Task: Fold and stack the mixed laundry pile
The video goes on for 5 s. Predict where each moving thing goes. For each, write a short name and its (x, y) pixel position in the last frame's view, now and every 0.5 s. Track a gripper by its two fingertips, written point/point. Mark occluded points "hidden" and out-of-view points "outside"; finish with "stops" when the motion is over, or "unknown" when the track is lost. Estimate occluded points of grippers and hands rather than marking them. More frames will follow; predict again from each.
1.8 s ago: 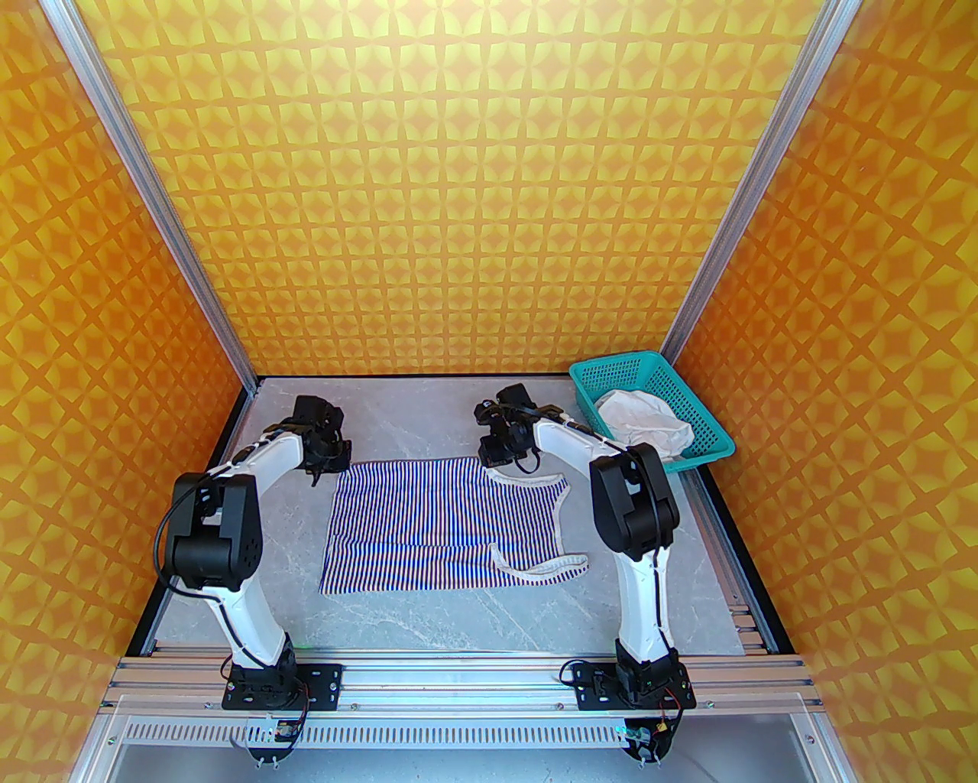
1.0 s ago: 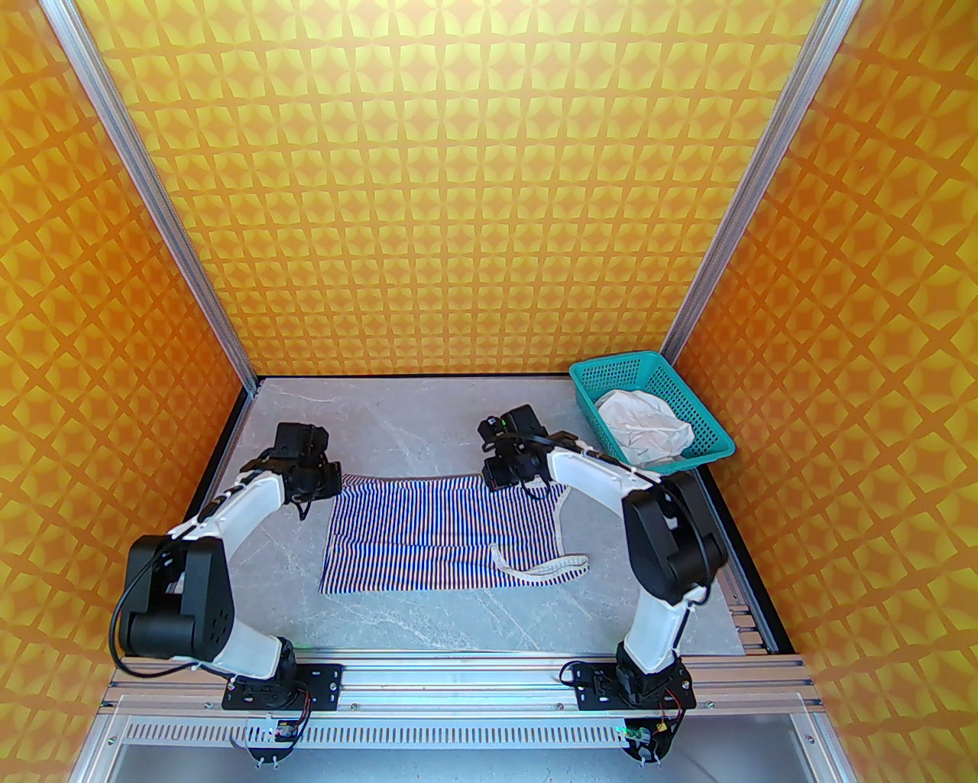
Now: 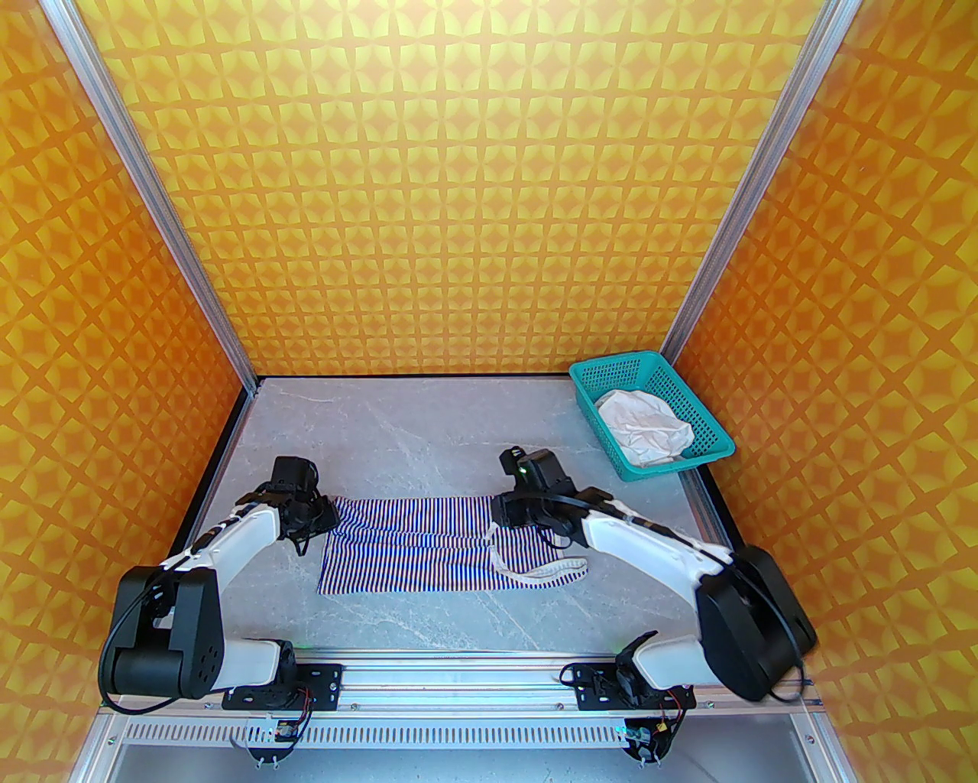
blue and white striped tank top: (443, 544) (443, 544) (443, 544) (443, 544) (443, 545) (442, 546) (442, 546) (441, 541) (444, 529) stops
left gripper: (335, 520)/(335, 523) (346, 518)/(344, 526) (358, 515)/(353, 529) (344, 525)/(341, 531) (344, 526)/(341, 531) (339, 531)/(338, 536) (352, 520)/(347, 531) (359, 523)/(354, 534) (377, 559)/(372, 566) (388, 555)/(381, 569) (405, 534)/(399, 547)
right gripper: (495, 518)/(497, 523) (524, 512)/(526, 519) (553, 506)/(555, 515) (549, 505)/(551, 515) (530, 503)/(533, 514) (522, 516)/(527, 527) (499, 524)/(503, 534) (480, 511)/(484, 519) (462, 466)/(466, 473) (462, 445)/(466, 456) (513, 454)/(516, 466)

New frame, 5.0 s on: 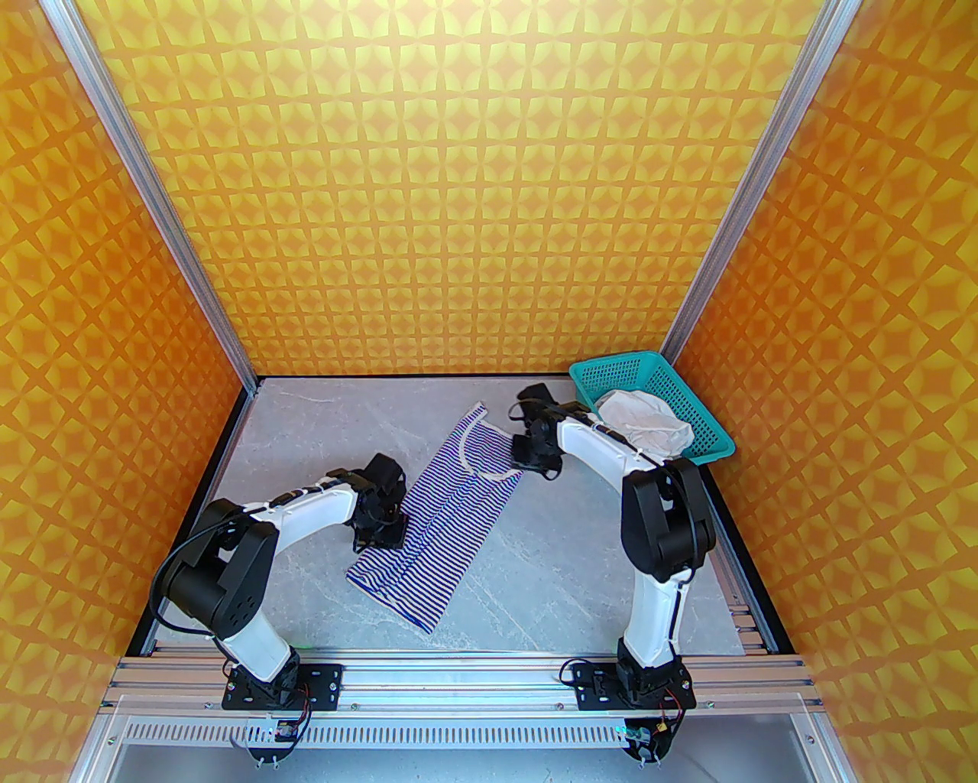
blue and white striped tank top: (446, 523) (451, 525) (455, 531) (459, 538) (463, 543) (463, 543) (457, 529) (454, 520) stops
left gripper: (405, 534)/(399, 547) (408, 547)/(402, 558) (419, 545)/(413, 557) (431, 543)/(425, 556) (443, 530)/(436, 544) (462, 448)/(455, 460) (446, 439)/(442, 448) (446, 431)/(440, 443) (418, 511)/(415, 527) (407, 584)/(403, 601) (412, 602)/(410, 614)
right gripper: (513, 454)/(516, 466) (527, 442)/(529, 448) (519, 437)/(521, 445) (511, 432)/(513, 442) (503, 430)/(506, 441) (497, 445)/(500, 456) (481, 430)/(484, 437) (474, 431)/(478, 442) (500, 518)/(503, 534) (490, 599)/(493, 616) (488, 610)/(491, 622)

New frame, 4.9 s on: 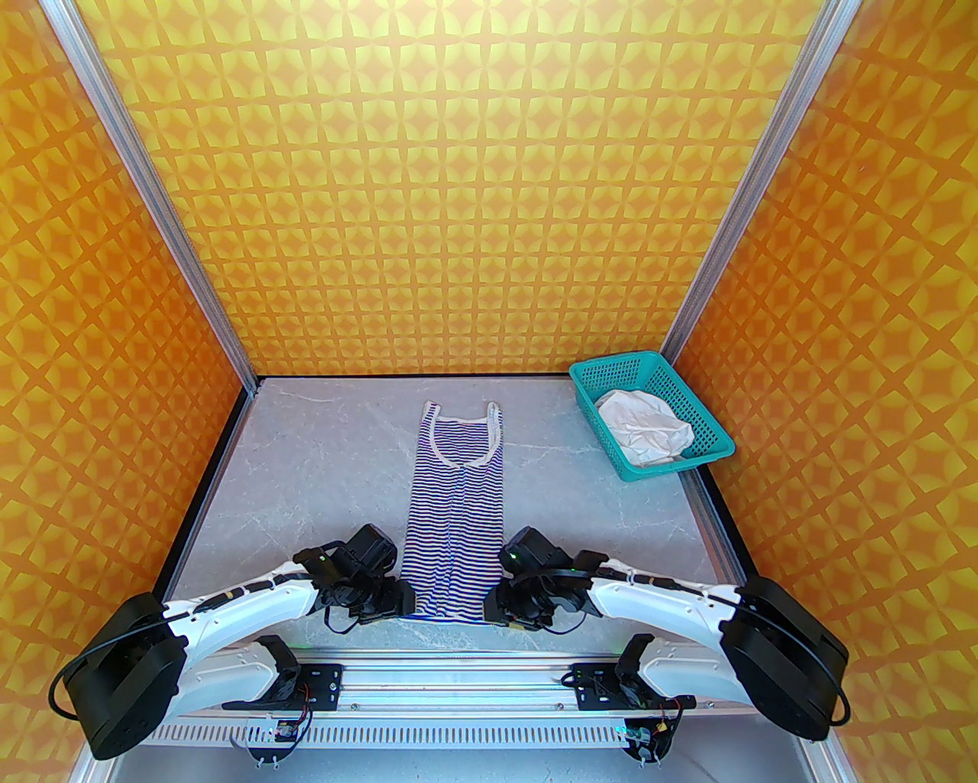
blue and white striped tank top: (454, 520) (454, 520) (456, 506) (458, 482) (458, 473) (458, 470) (458, 469) (458, 468) (458, 467) (461, 478) (462, 477)
left gripper: (413, 601)/(410, 615) (412, 604)/(411, 612) (418, 576)/(418, 580) (418, 508)/(418, 513) (421, 473)/(421, 478) (418, 468)/(418, 478) (413, 469)/(413, 488) (415, 489)/(415, 501) (418, 508)/(418, 514) (418, 522)/(418, 527) (416, 497)/(416, 502)
right gripper: (487, 609)/(491, 622) (492, 614)/(493, 621) (497, 585)/(497, 590) (502, 518)/(502, 522) (497, 477)/(497, 481) (499, 469)/(500, 478) (504, 469)/(507, 486) (502, 488)/(505, 500) (500, 507)/(502, 513) (510, 522)/(510, 526) (512, 493)/(512, 498)

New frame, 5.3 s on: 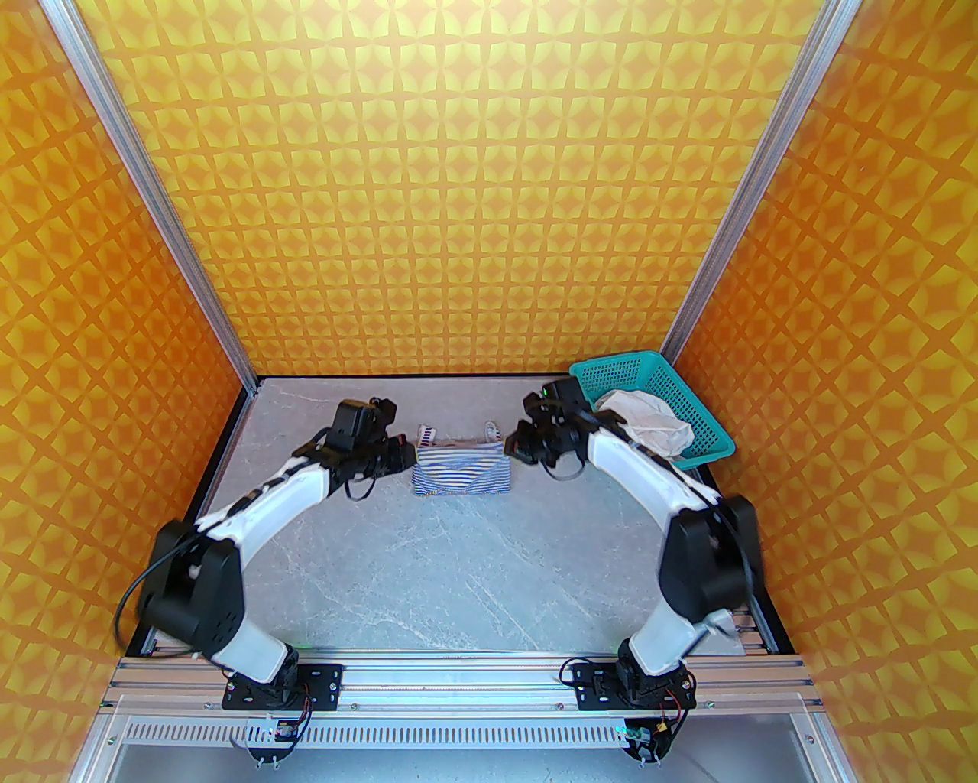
blue and white striped tank top: (462, 465) (460, 457) (462, 455) (463, 453) (465, 451) (465, 450) (465, 450) (465, 450) (465, 450) (463, 449) (424, 438)
left gripper: (414, 456)/(414, 460) (414, 434)/(414, 439) (421, 438)/(421, 445) (428, 441)/(427, 451) (425, 444)/(420, 457) (406, 444)/(393, 464) (387, 445)/(365, 471) (397, 445)/(382, 474) (407, 445)/(398, 477) (419, 447)/(414, 466) (392, 434)/(390, 441)
right gripper: (506, 447)/(506, 451) (498, 427)/(500, 431) (495, 420)/(502, 429) (491, 413)/(504, 427) (480, 419)/(494, 437) (456, 445)/(464, 467) (433, 471)/(434, 497) (432, 467)/(435, 485) (432, 463)/(437, 473) (431, 466)/(436, 475) (448, 457)/(458, 473)

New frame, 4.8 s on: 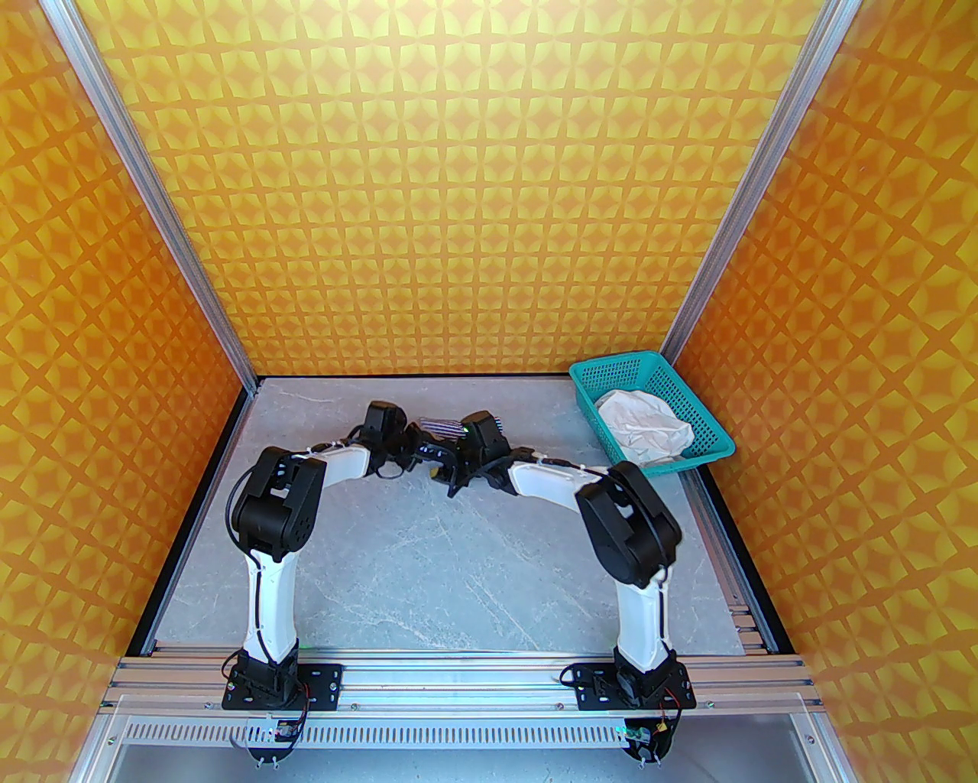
blue and white striped tank top: (462, 448) (368, 422) (301, 419) (283, 411) stops
white t-shirt: (643, 427) (643, 427) (643, 427) (643, 427) (643, 424) (637, 427) (603, 453) (570, 479) (556, 489) (556, 480) (514, 438)
left gripper: (426, 448)/(423, 457) (341, 413)/(339, 417) (274, 422)/(274, 427) (258, 416)/(258, 421) (300, 377)/(299, 390) (343, 358)/(342, 379) (393, 421)/(392, 444) (443, 484)/(443, 509) (477, 501)/(475, 514) (459, 474)/(457, 479) (384, 418)/(383, 425)
right gripper: (429, 469)/(436, 479) (477, 439)/(492, 463) (591, 378)/(599, 396) (623, 407)/(646, 424) (628, 400)/(640, 410) (623, 404)/(626, 410) (580, 451)/(583, 462) (537, 498)/(540, 514) (498, 528)/(501, 539) (515, 499)/(516, 506) (592, 400)/(592, 408)

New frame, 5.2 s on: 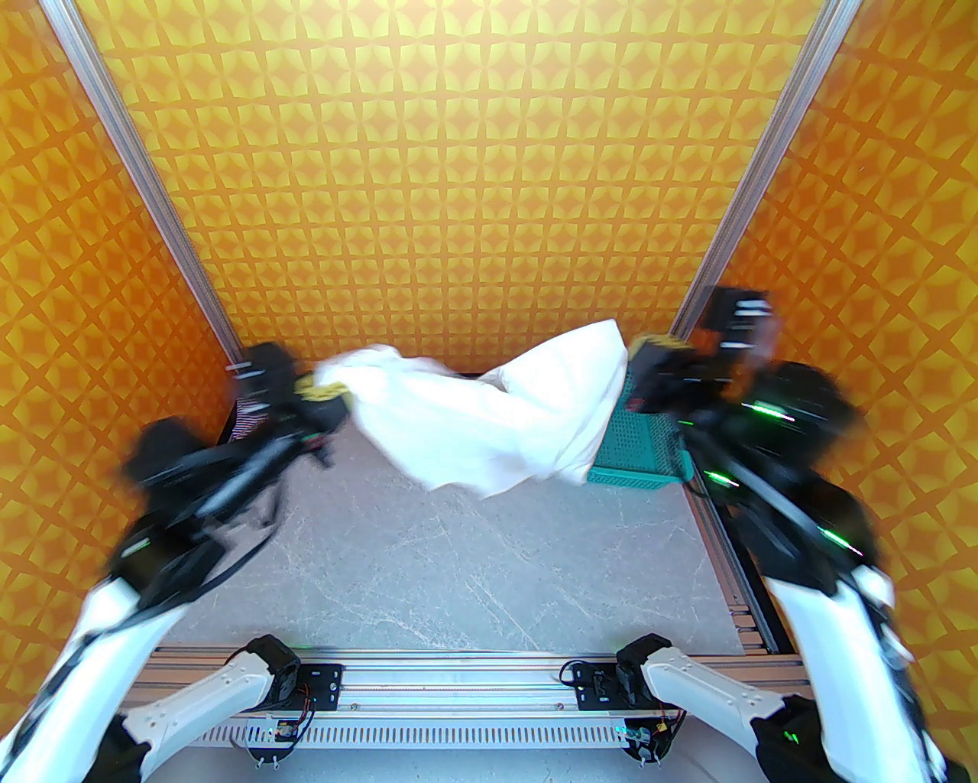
white t-shirt: (489, 416) (310, 541) (339, 547) (358, 555) (359, 563) (362, 560) (372, 534) (352, 466) (378, 484) (416, 523) (416, 515)
left gripper: (345, 391)/(345, 399) (350, 393)/(350, 401) (391, 428)/(391, 434) (359, 449)/(359, 455) (345, 465)/(345, 471) (338, 461)/(338, 467) (309, 449)/(309, 455) (179, 443)/(179, 452) (244, 420)/(244, 427) (359, 391)/(359, 396) (370, 417)/(367, 436)
right gripper: (631, 350)/(631, 359) (614, 353)/(614, 373) (472, 489)/(474, 511) (442, 498)/(448, 518) (418, 520)/(426, 536) (430, 520)/(433, 527) (494, 481)/(495, 488) (649, 378)/(649, 387) (604, 374)/(606, 383) (509, 395)/(513, 402) (478, 448)/(481, 466)

